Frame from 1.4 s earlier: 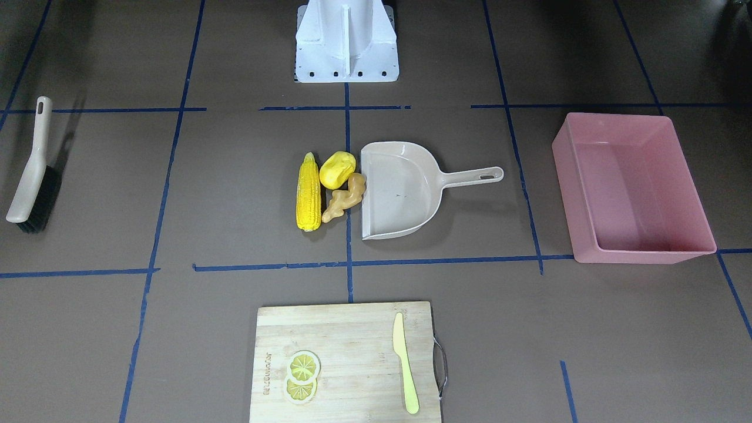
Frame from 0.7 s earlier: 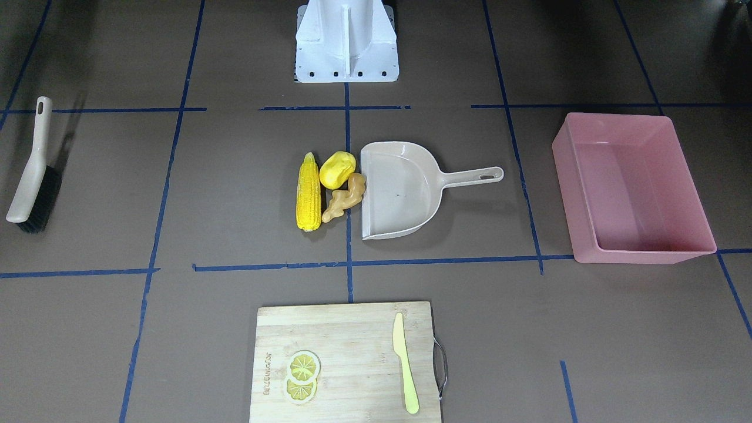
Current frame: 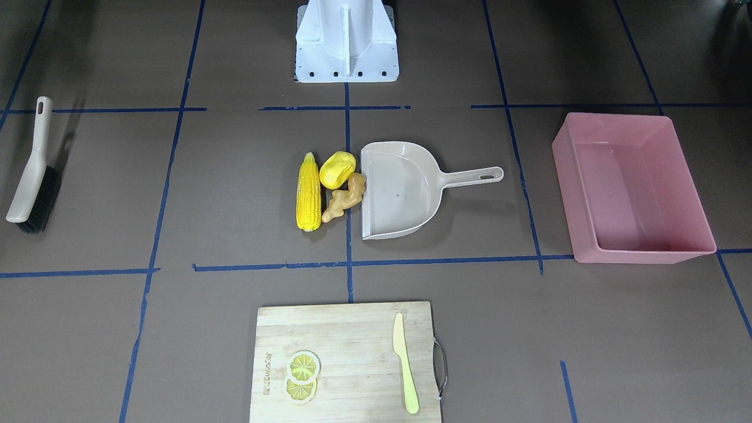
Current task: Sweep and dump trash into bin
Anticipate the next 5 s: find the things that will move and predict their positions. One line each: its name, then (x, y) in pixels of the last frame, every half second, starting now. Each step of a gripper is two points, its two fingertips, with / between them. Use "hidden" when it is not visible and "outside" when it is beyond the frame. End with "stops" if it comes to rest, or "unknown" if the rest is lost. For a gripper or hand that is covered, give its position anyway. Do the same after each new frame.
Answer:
white brush with black bristles: (34, 172) (34, 172) (34, 172) (34, 172) (34, 172) (34, 172) (52, 173) (79, 175) (136, 177) (194, 179) (198, 178)
robot's left gripper: outside outside/(734, 167) (659, 189)/(617, 161) (590, 192)/(553, 160) (572, 192)/(536, 160) (565, 193)/(530, 160) (544, 192)/(511, 157) (494, 183)/(472, 148) (486, 180)/(473, 147) (482, 181)/(470, 146) (473, 182)/(467, 147)
robot's right gripper: outside outside (4, 146)/outside (51, 135)/(8, 139) (61, 137)/(20, 139) (65, 140)/(32, 141) (69, 138)/(58, 139) (109, 141)/(98, 143) (173, 147)/(162, 150) (205, 138)/(193, 141) (208, 138)/(197, 140)

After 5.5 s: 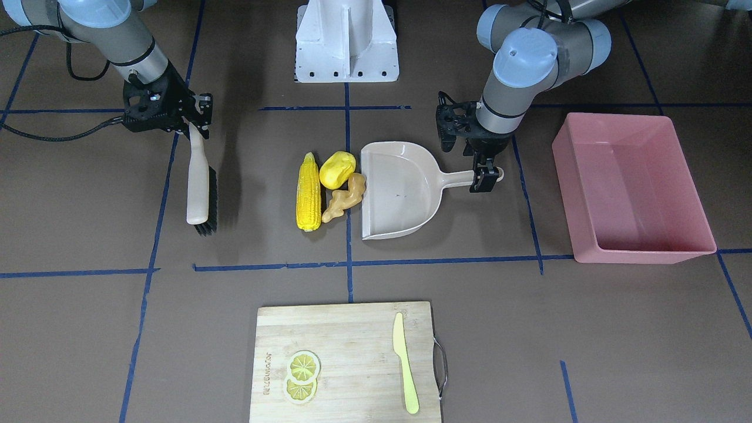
white brush with black bristles: (201, 177) (205, 176) (209, 175) (222, 169) (243, 158) (261, 154) (278, 154) (295, 156) (311, 157) (322, 155) (314, 160)
white dustpan: (414, 189) (413, 190) (413, 190) (413, 192) (415, 194) (411, 196) (400, 196) (384, 197) (368, 197) (364, 197) (362, 200)
yellow corn cob: (308, 193) (308, 193) (308, 193) (308, 193) (308, 193) (308, 193) (311, 195) (318, 202) (325, 208) stops
yellow toy potato: (337, 169) (337, 169) (337, 169) (337, 169) (337, 169) (337, 169) (342, 171) (354, 175) (365, 179) stops
tan ginger root: (344, 199) (344, 199) (344, 199) (344, 199) (344, 199) (342, 201) (342, 206) (347, 215) (353, 223) stops
robot's left gripper: (475, 190)/(469, 156) (474, 197)/(468, 167) (473, 192)/(470, 175) (473, 192)/(471, 180) (476, 198)/(475, 186) (471, 199)/(470, 187) (463, 198)/(462, 186) (445, 195)/(443, 183) (425, 197)/(424, 185) (422, 196)/(421, 184) (418, 198)/(416, 186)
robot's right gripper: (211, 138)/(199, 141) (214, 137)/(203, 139) (219, 135)/(207, 138) (233, 130)/(222, 132) (257, 118)/(246, 119) (273, 110)/(262, 111) (288, 113)/(277, 114) (310, 116)/(299, 117) (322, 116)/(312, 118) (332, 114)/(322, 116) (331, 116)/(320, 118)

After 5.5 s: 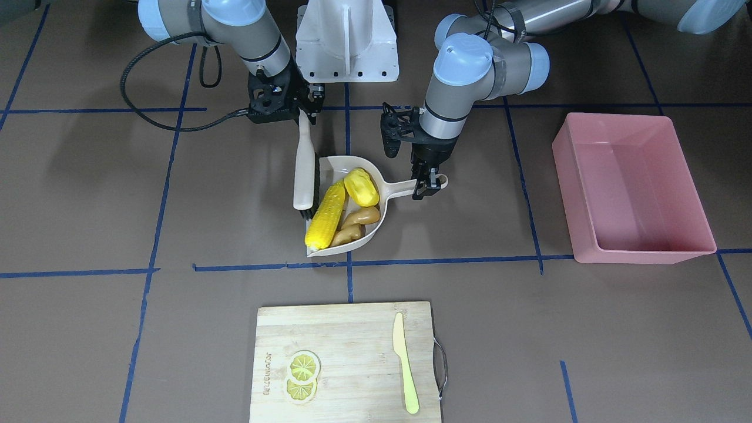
white brush with black bristles: (305, 165) (275, 175) (245, 185) (209, 193) (165, 200) (147, 202) (136, 203) (125, 203) (116, 204) (107, 204) (101, 204)
white dustpan: (360, 202) (355, 206) (350, 210) (368, 211) (411, 211) (498, 202) (599, 190) (662, 186) (693, 189) (723, 192) (732, 195)
yellow corn cob: (325, 215) (323, 219) (320, 223) (340, 227) (388, 229) (480, 218) (585, 204) (629, 197) (617, 196) (605, 195) (595, 195)
yellow toy potato: (361, 187) (358, 189) (354, 191) (372, 190) (414, 187) (498, 176) (594, 163) (651, 158) (670, 161) (690, 165) (701, 167)
tan ginger root: (355, 227) (353, 230) (352, 232) (374, 234) (423, 236) (515, 224) (620, 208) (675, 201) (686, 200) (697, 199) (693, 203)
robot's left gripper: (417, 198)/(414, 187) (415, 198)/(412, 186) (413, 197)/(409, 186) (422, 200)/(417, 188) (474, 194)/(467, 180) (568, 172)/(557, 159) (676, 151)/(662, 139) (748, 150)/(732, 138) outside outside outside
robot's right gripper: (318, 123)/(307, 124) (303, 125)/(292, 127) (281, 141)/(269, 142) (226, 153)/(214, 152) (190, 156)/(178, 155) (184, 158)/(172, 157) (171, 160)/(158, 159) (149, 160)/(136, 159) (132, 160)/(119, 159) stops

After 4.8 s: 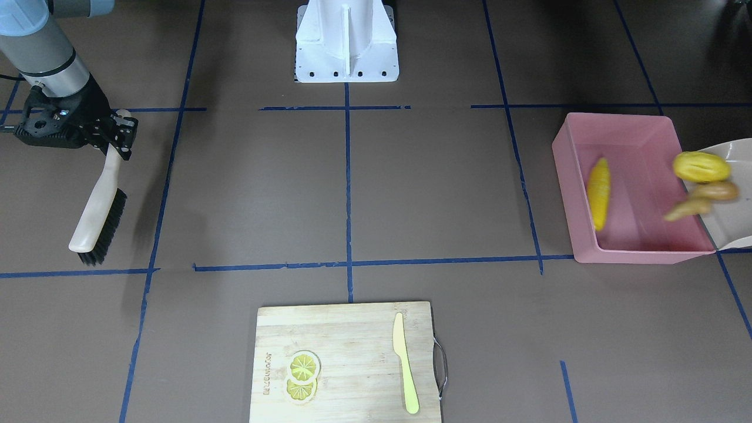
white dustpan: (740, 194) (721, 197) (702, 200) (683, 203) (561, 194) (481, 188) (455, 187) (429, 185) (414, 185) stops
yellow corn cob: (598, 194) (592, 195) (585, 197) (579, 198) stops
yellow toy potato: (701, 167) hidden hidden hidden hidden (638, 208) stops
tan ginger root: (703, 199) (679, 209) (656, 220) (632, 230) stops
robot's left gripper: outside outside outside outside (640, 187)/(633, 172) (509, 188)/(508, 175) (476, 181)/(475, 168) (467, 180)/(466, 167) (470, 184)/(469, 171) (481, 193)/(477, 162) (558, 177)/(547, 144)

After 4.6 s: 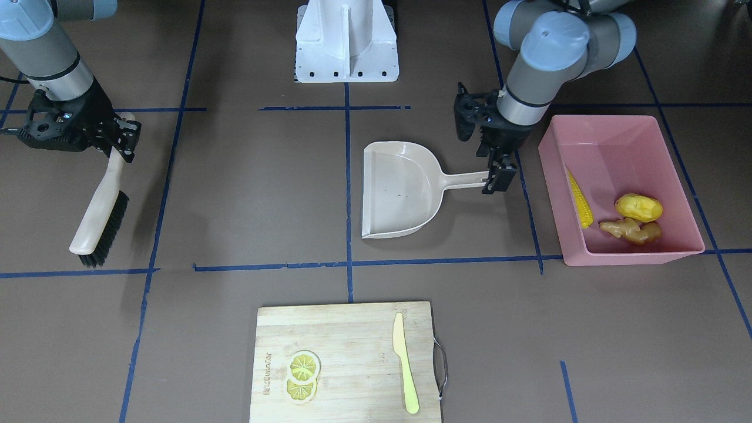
white brush with black bristles: (102, 208) (84, 197) (65, 186) (50, 177) (43, 174) stops
robot's left gripper: (492, 190)/(487, 156) (591, 174)/(578, 141) (704, 190)/(676, 155) outside/(745, 167) outside outside outside outside outside stops
robot's right gripper: (134, 162)/(121, 161) (126, 156)/(114, 155) (102, 144)/(90, 143) (76, 140)/(64, 140) (69, 142)/(58, 142) (77, 142)/(49, 142) (49, 137)/(13, 137) outside outside outside outside

